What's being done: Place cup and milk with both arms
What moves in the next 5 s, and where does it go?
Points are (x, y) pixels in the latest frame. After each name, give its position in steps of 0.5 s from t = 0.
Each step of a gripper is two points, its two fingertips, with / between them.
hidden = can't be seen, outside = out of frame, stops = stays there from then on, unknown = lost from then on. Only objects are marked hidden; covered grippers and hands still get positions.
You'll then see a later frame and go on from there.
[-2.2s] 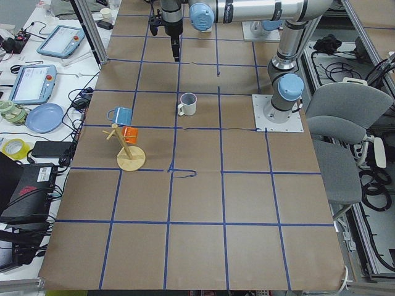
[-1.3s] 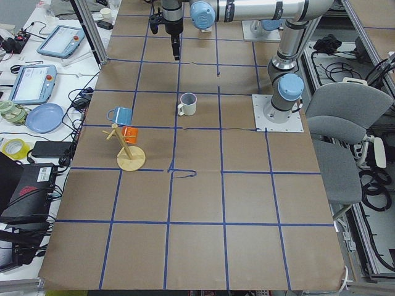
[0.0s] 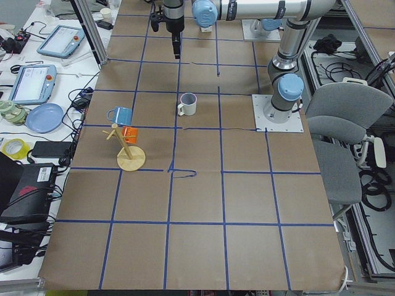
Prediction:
white mug: (188, 104) (188, 104) (188, 104) (188, 104) (188, 104) (188, 104) (188, 104) (187, 104) (184, 103) (172, 88) (159, 71)
left gripper: (178, 59)/(177, 55) (179, 70)/(179, 66) (181, 81)/(181, 76) (182, 92)/(183, 87) (186, 99)/(186, 94) (190, 106)/(189, 100) (192, 110)/(191, 104) (191, 109)/(189, 105) (188, 105)/(186, 102) (178, 88)/(176, 85) (166, 70)/(165, 66)

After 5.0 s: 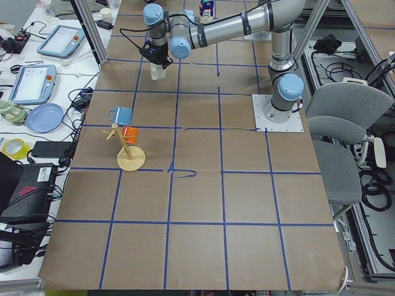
white mug: (158, 69) (161, 60) stops
left gripper: (165, 68)/(164, 64) (167, 59)/(166, 56) (168, 57)/(166, 54) (168, 56)/(166, 53) (166, 51)/(165, 47) (162, 52)/(162, 48) (158, 59)/(157, 54) (158, 62)/(158, 57) (162, 62)/(162, 57) (166, 62)/(165, 58) (167, 64)/(166, 59)

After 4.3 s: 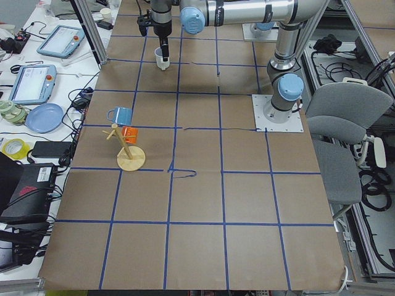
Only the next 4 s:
left gripper: (165, 62)/(165, 57) (166, 63)/(166, 59) (167, 65)/(167, 60) (170, 64)/(169, 59) (171, 62)/(171, 58) (174, 60)/(174, 57) (175, 59)/(175, 55) stops

